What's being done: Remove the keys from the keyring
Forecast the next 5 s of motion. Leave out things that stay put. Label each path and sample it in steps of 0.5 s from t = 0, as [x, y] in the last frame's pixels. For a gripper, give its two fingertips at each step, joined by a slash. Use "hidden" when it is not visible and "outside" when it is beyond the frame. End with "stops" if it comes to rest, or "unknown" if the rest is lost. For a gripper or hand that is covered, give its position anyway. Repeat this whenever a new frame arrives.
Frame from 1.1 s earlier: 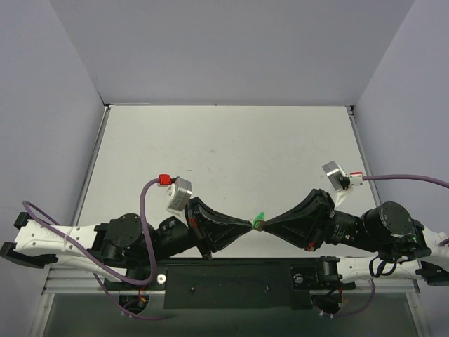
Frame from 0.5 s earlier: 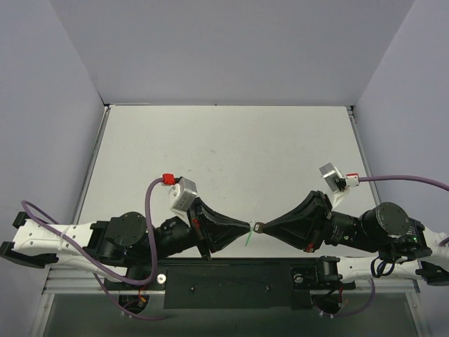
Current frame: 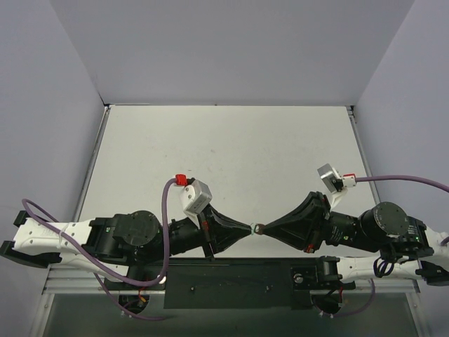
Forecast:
silver key: [263, 229] [261, 231] [256, 233] [251, 234] [252, 234] [255, 235] [260, 235] [260, 230] [262, 225] [270, 210] [277, 201]
keyring with green tag: [253, 229] [250, 231] [245, 234] [241, 236] [241, 238] [244, 238] [250, 240] [256, 256] [255, 258] hidden hidden
robot's left gripper: [250, 229]/[250, 229] [234, 220]/[242, 234] [230, 219]/[233, 230] [236, 224]/[237, 229] [240, 229]/[240, 229] [244, 230]/[244, 230] [251, 232]/[251, 232] [256, 252]/[256, 252] [253, 248]/[253, 248] [250, 248]/[250, 248] [240, 234]/[240, 234]
robot's right gripper: [260, 227]/[260, 227] [258, 228]/[258, 228] [250, 232]/[250, 232] [248, 232]/[248, 232] [248, 232]/[248, 232] [252, 232]/[252, 232] [255, 233]/[255, 233] [256, 228]/[256, 228] [257, 223]/[257, 223] [267, 208]/[267, 208] [276, 200]/[276, 200]

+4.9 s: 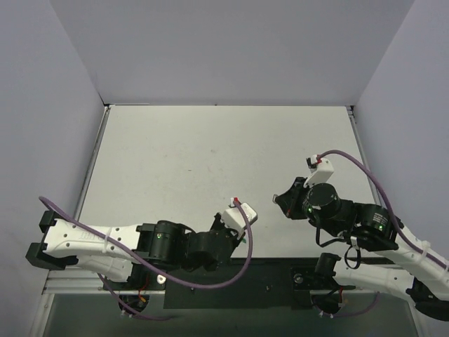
silver key: [278, 199] [276, 207] hidden [255, 197] [248, 200] [239, 213] [237, 216] stops
keyring with green tag: hidden [211, 222] [186, 222] [179, 220] [174, 218] [171, 216] [174, 218] [179, 220] hidden hidden [202, 198]
robot's left gripper: [242, 236]/[242, 236] [211, 221]/[211, 221] [184, 218]/[184, 218] [174, 214]/[174, 214] [170, 213]/[170, 213] [168, 212]/[168, 212] [170, 213]/[170, 213] [183, 217]/[183, 217] [197, 202]/[197, 202] [197, 189]/[218, 192] [175, 187]/[198, 191]
robot's right gripper: [276, 198]/[276, 198] [274, 206]/[274, 206] [263, 203]/[263, 203] [254, 191]/[254, 191] [250, 190]/[252, 189] [245, 195]/[265, 193] [263, 210]/[284, 207] [272, 210]/[292, 209] stops

